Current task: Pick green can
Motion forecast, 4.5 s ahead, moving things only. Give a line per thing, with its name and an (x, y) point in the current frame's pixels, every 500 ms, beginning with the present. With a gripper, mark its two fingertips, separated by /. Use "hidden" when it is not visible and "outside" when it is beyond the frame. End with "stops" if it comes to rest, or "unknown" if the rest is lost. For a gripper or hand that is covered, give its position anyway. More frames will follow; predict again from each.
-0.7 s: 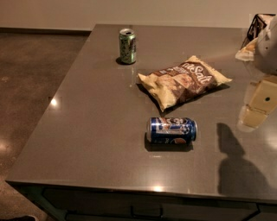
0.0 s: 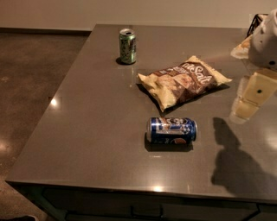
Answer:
green soda can: (128, 47) (128, 47) (128, 47) (128, 47) (128, 47) (128, 47) (128, 47) (129, 46) (131, 42) (131, 36)
robot gripper: (236, 120)/(232, 54) (207, 96)/(218, 44) (178, 80)/(198, 37) (154, 70)/(177, 34) (136, 63)/(159, 34) (129, 58)/(151, 34) (122, 54)/(143, 33) (120, 49)/(134, 36) (123, 45)/(133, 36) (123, 39)/(133, 31)

